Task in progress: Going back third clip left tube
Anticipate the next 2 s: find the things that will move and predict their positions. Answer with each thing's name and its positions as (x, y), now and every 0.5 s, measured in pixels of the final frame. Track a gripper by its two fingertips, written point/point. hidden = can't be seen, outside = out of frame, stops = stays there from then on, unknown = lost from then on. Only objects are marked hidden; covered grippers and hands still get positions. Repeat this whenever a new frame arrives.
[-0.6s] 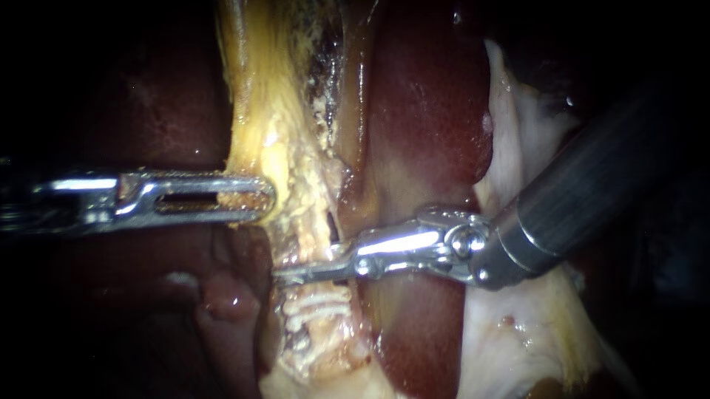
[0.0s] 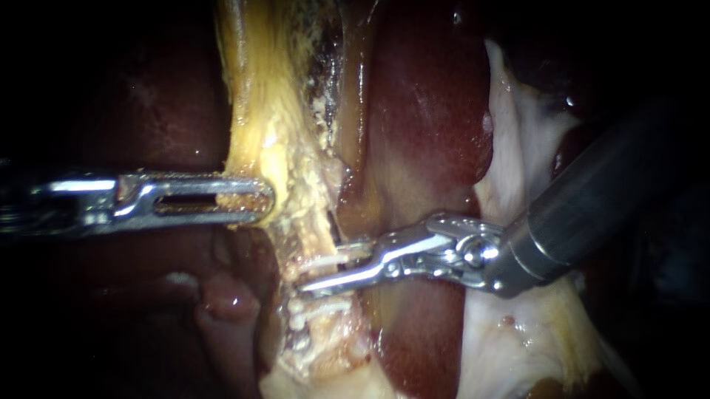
white surgical clip: (318, 263) (323, 259) (322, 259) (329, 259) (335, 258)
yellow gallbladder with duct: (288, 167) (286, 167) (288, 167) (299, 167) (311, 166)
left gripper: (274, 197)/(271, 207) (268, 195)/(265, 206) (272, 195)/(269, 206) (291, 193)/(288, 204) (311, 190)/(306, 201)
right gripper: (298, 258)/(301, 290) (338, 247)/(346, 307) (384, 211)/(393, 279) (406, 198)/(418, 271) (406, 195)/(418, 269)

